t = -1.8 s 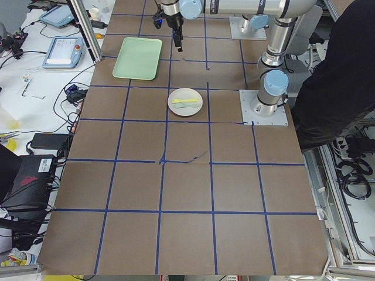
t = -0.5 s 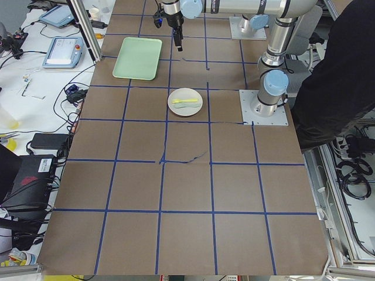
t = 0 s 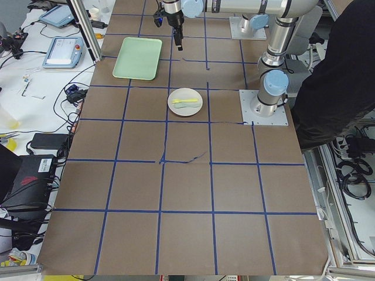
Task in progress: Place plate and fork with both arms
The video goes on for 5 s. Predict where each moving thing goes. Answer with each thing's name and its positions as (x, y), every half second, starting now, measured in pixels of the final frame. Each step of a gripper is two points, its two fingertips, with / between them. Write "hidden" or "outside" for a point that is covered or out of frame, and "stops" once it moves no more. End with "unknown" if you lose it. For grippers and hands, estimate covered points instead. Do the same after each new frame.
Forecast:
white round plate: (185, 102) (185, 102) (185, 102) (185, 102) (185, 102) (185, 102) (186, 102) (185, 102) (181, 97) (170, 85) (160, 75)
yellow plastic fork: (185, 101) (185, 101) (185, 101) (185, 101) (185, 101) (185, 101) (187, 101) (187, 102) (182, 98) (171, 85) hidden
pale green spoon: (186, 105) (186, 105) (186, 105) (186, 105) (186, 105) (186, 105) (187, 106) (186, 106) (181, 102) (170, 90) hidden
robot's left gripper: (180, 51)/(181, 40) (181, 51)/(181, 40) (180, 60)/(180, 48) (178, 91)/(176, 78) (187, 112)/(185, 99) (192, 119)/(191, 107) (193, 120)/(193, 113) (189, 118)/(189, 117) (185, 112)/(185, 111) (175, 101)/(175, 100) (157, 75)/(157, 74)

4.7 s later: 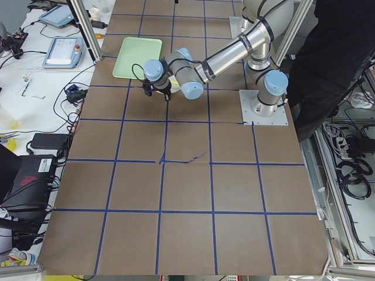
white round plate: (166, 81) (157, 71) (147, 61) (141, 54) stops
robot's left gripper: (168, 92)/(168, 91) (152, 69)/(152, 69) (144, 65)/(144, 64) (144, 65)/(144, 64) (142, 63)/(141, 57) (141, 70)/(143, 57) (147, 81)/(150, 69) (150, 83)/(153, 71) (150, 86)/(152, 74) stops
robot's right gripper: (176, 3)/outside (176, 4)/outside (176, 5)/outside (174, 6)/outside (169, 8)/outside (152, 17)/(155, 10) (143, 36)/(145, 29) (141, 47)/(143, 43) (141, 52)/(143, 47) (142, 54)/(143, 50) (143, 55)/(144, 51)

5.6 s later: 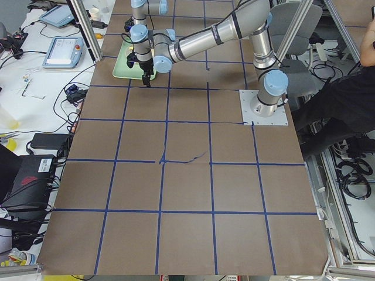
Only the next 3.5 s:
yellow plastic fork: (141, 49) hidden hidden hidden hidden hidden hidden (145, 42)
robot's left gripper: (149, 87)/(152, 76) (149, 88)/(151, 77) (149, 88)/(151, 76) (149, 87)/(151, 76) (148, 85)/(151, 74) (156, 76)/(157, 64) (169, 63)/(169, 51) (173, 56)/(173, 44)
robot's right gripper: (142, 52)/(143, 51) (140, 41)/(140, 39) (145, 38)/(145, 37) (145, 42)/(146, 41) (145, 42)/(146, 36) (153, 25)/(154, 17) (171, 8)/outside (181, 2)/outside

